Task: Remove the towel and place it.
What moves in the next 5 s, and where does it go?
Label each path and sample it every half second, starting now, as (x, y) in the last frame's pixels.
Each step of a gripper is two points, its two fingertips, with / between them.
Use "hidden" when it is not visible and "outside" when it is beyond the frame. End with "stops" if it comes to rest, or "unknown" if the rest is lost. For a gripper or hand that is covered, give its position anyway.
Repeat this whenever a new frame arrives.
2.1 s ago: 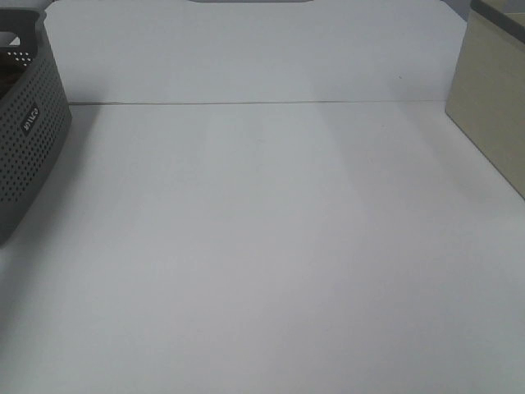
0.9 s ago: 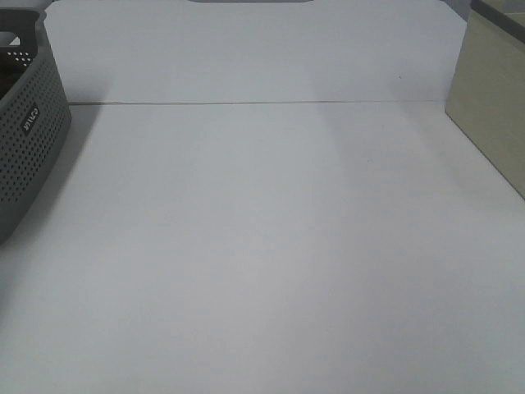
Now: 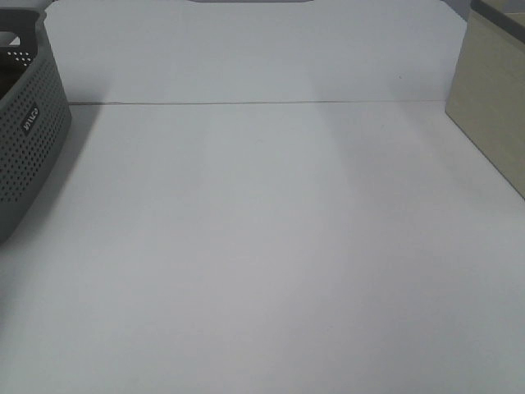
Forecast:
brown towel: (7, 80) (7, 80) (11, 72) (55, 54) (73, 57) (79, 58) (89, 58) (91, 58) (91, 59) (91, 61) (115, 54)
right gripper: outside outside outside (450, 138)/(500, 74) (358, 135)/(398, 76) (214, 118)/(248, 63) (161, 101)/(195, 52) (139, 112)/(173, 64) (124, 113)/(152, 80) (124, 111)/(139, 95) outside

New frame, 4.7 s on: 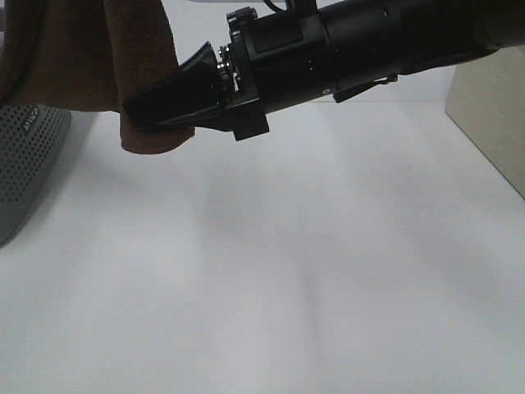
brown towel: (92, 62) (126, 50) (172, 57) (249, 81) (250, 79) (245, 68) (235, 67) (247, 58) (276, 59) (273, 59) (258, 64)

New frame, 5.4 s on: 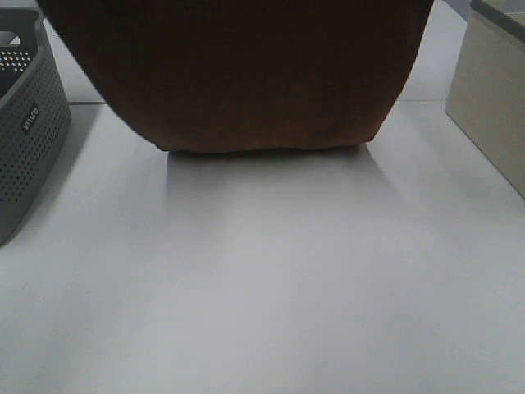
brown towel: (246, 70) (254, 124) (261, 191) (264, 258) (265, 278) stops
left gripper: outside outside (32, 204)/(42, 197) (28, 323)/(39, 315) outside outside outside (118, 291)/(181, 328) (106, 202)/(167, 221) (108, 152)/(166, 156) (125, 158)/(176, 157)
right gripper: outside outside (461, 162)/(472, 171) (456, 276)/(468, 286) outside outside outside (413, 268)/(477, 266) (395, 178)/(457, 179) (370, 133)/(425, 134) (345, 147)/(391, 148)

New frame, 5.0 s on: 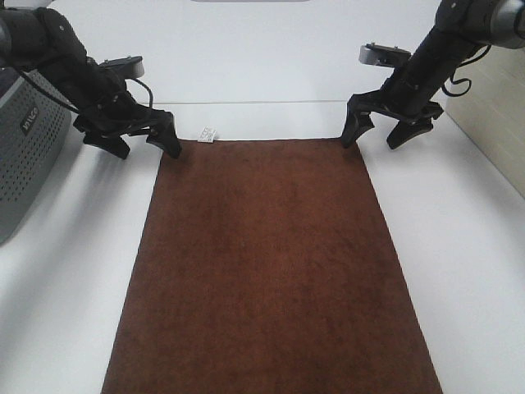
brown towel: (266, 281) (266, 281) (266, 281) (266, 281) (266, 279) (263, 270) (261, 258) (260, 248) (260, 250) (260, 258) (260, 262)
left gripper: (125, 158)/(176, 157) (137, 154)/(187, 150) (152, 156)/(199, 153) (175, 158)/(198, 156) (185, 150)/(190, 147) (187, 127)/(191, 123) (192, 103)/(197, 99) (197, 85)/(202, 80) (197, 93)/(203, 88) (198, 112)/(203, 106) (189, 109)/(200, 102)
right gripper: (345, 147)/(391, 148) (336, 145)/(381, 148) (333, 142)/(378, 145) (336, 147)/(358, 149) (339, 146)/(344, 148) (338, 131)/(343, 134) (336, 101)/(341, 104) (335, 76)/(339, 79) (333, 78)/(339, 81) (332, 94)/(338, 97) (322, 90)/(334, 97)

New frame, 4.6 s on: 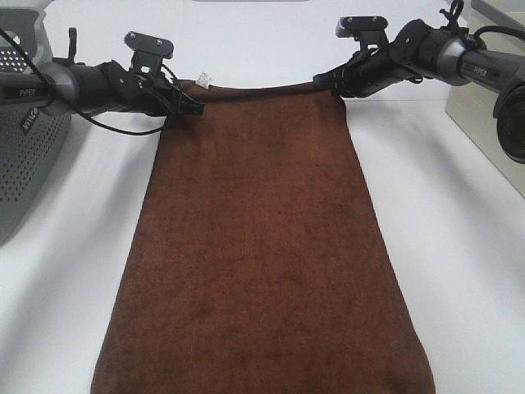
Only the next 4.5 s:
left gripper: (199, 114)/(203, 108) (186, 108)/(200, 100) (185, 97)/(200, 85) outside outside outside outside outside outside outside
right gripper: (331, 93)/(337, 96) (319, 89)/(333, 97) (321, 79)/(341, 76) outside outside outside outside outside outside outside

